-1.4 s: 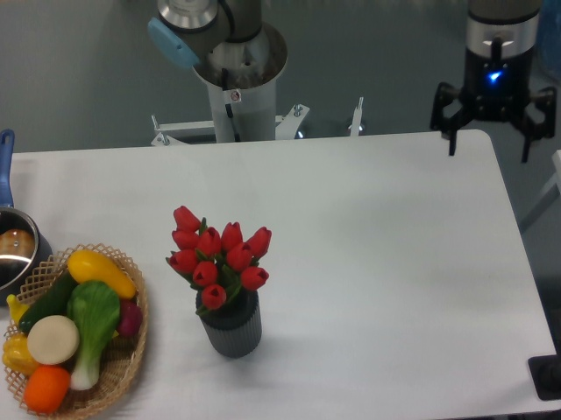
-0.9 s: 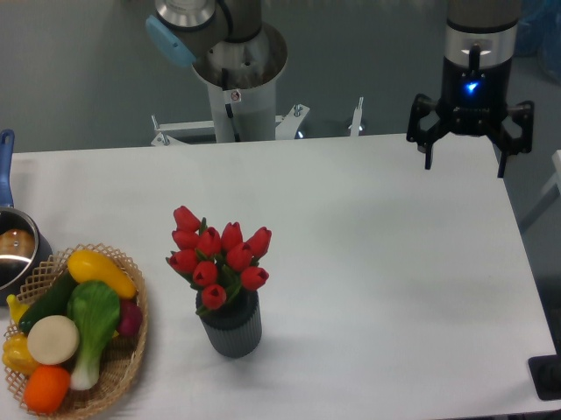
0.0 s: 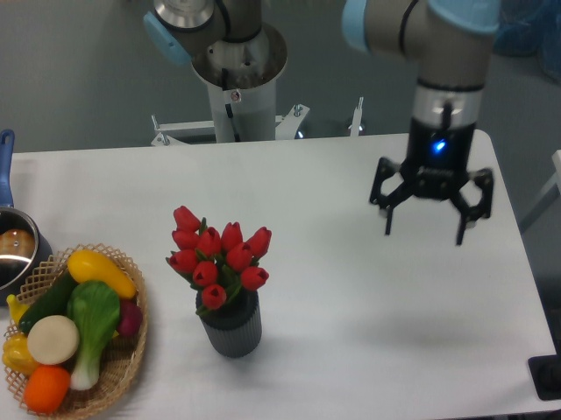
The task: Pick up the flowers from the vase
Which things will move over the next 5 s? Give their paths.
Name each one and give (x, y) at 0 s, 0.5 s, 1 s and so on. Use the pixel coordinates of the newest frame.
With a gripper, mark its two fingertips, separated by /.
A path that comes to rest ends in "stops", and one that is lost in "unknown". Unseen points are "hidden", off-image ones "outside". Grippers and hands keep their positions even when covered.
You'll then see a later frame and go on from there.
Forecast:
gripper: (454, 241)/(389, 232) (387, 279)/(330, 257) (352, 288)/(302, 259) (311, 286)/(269, 253) (276, 279)/(236, 240) (252, 279)/(215, 238) (253, 279)/(217, 239) (250, 283)/(216, 243) (253, 287)/(219, 247) (255, 297)/(222, 255) (241, 299)/(210, 256)

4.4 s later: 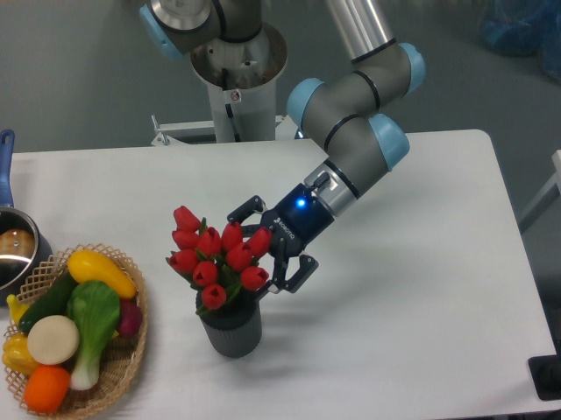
red tulip bouquet: (219, 264) (219, 265) (216, 267) (212, 264) (208, 261) (209, 255) (209, 244) (201, 218) (201, 189) (202, 159) (295, 138)
gripper: (255, 296)/(222, 255) (242, 299)/(210, 256) (232, 295)/(212, 268) (228, 289)/(211, 267) (226, 287)/(212, 268) (225, 283)/(210, 264) (229, 275)/(213, 255) (217, 251)/(201, 230) (219, 224)/(200, 202) (220, 197)/(199, 173) (315, 168)/(288, 147)

